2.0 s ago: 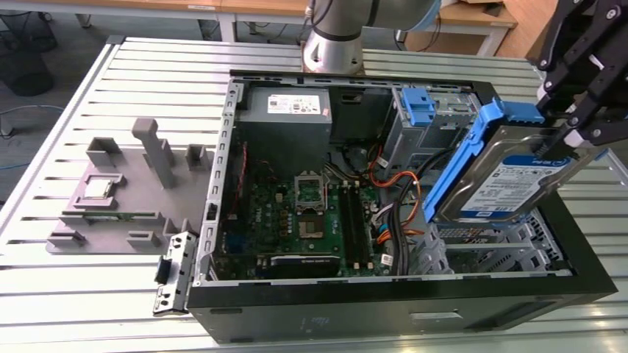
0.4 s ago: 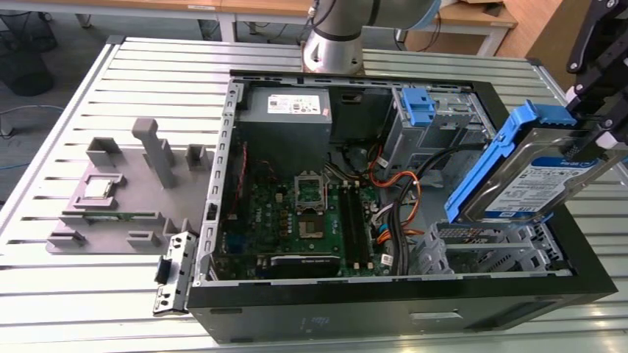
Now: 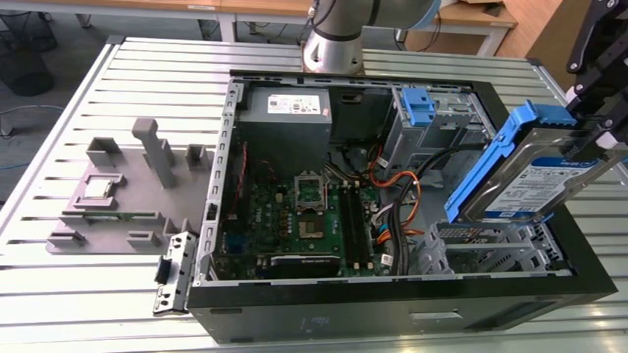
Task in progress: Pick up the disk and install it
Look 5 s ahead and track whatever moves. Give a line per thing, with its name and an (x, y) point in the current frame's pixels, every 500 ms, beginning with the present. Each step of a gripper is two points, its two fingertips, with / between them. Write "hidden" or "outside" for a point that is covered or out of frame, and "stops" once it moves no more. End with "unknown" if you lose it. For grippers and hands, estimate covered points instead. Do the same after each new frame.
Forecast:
hard disk in blue caddy: (534, 168) (532, 169) (529, 172) (526, 176) (525, 177) (525, 179) (524, 181) stops
gripper: (558, 132)/(572, 155) (556, 134)/(570, 157) (553, 137)/(566, 160) (550, 141)/(564, 163) (550, 143)/(563, 165) (549, 144)/(562, 167) (547, 148)/(560, 170) (546, 150)/(559, 172) stops

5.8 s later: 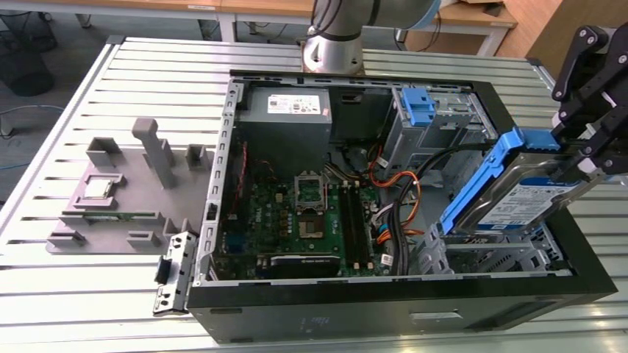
hard disk in blue caddy: (522, 186) (521, 187) (521, 188) (520, 189) (519, 190) (519, 191) (518, 192) (516, 193) stops
gripper: (545, 154)/(558, 176) (545, 155)/(557, 178) (544, 156)/(557, 179) (544, 157)/(556, 179) (543, 158)/(555, 180) (542, 158)/(554, 181) (541, 159)/(553, 181) (539, 160)/(551, 182) stops

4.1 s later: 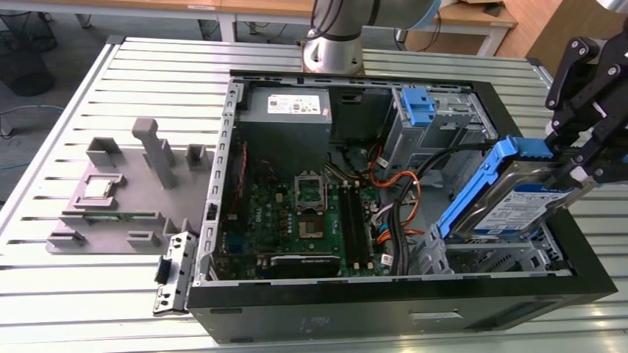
hard disk in blue caddy: (516, 193) (514, 195) (513, 197) (512, 198) (508, 202) (504, 207) (499, 212) (495, 216) (492, 220) (487, 225) (484, 228)
gripper: (539, 161)/(551, 183) (536, 163)/(548, 185) (536, 163)/(548, 185) (534, 165)/(546, 187) (530, 170)/(541, 192) (524, 176)/(535, 198) (519, 182)/(529, 203) (515, 187)/(524, 208) (510, 192)/(519, 213) (505, 197)/(514, 218) (501, 202)/(510, 222)

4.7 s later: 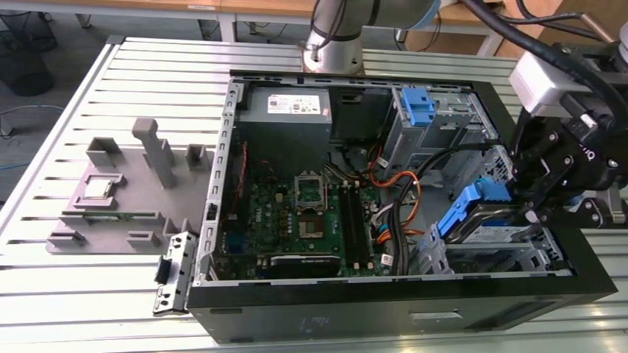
hard disk in blue caddy: (486, 227) (483, 229) (481, 231) (478, 234) (473, 240) (469, 245) (464, 250) stops
gripper: (504, 199)/(512, 220) (499, 204)/(508, 224) (497, 207)/(505, 227) (497, 207)/(505, 227) (496, 205)/(506, 229) stops

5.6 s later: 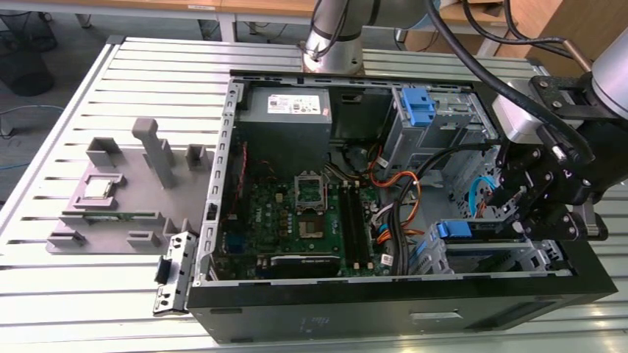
gripper: (493, 203)/(502, 229) (493, 203)/(503, 229) (496, 200)/(506, 226) (498, 198)/(508, 224) (501, 194)/(511, 221) (503, 192)/(513, 219) (502, 191)/(512, 218) (500, 189)/(510, 215) (497, 185)/(507, 211) stops

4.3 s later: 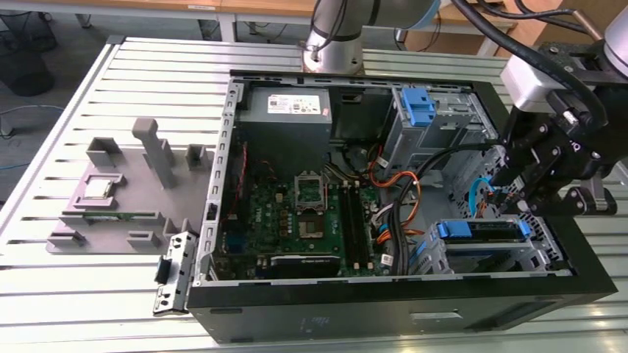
gripper: (496, 184)/(506, 209) (495, 183)/(504, 208) (496, 183)/(506, 208) (499, 183)/(508, 208) (497, 185)/(506, 210) (496, 187)/(505, 212) (496, 190)/(506, 214) (494, 193)/(504, 217) stops

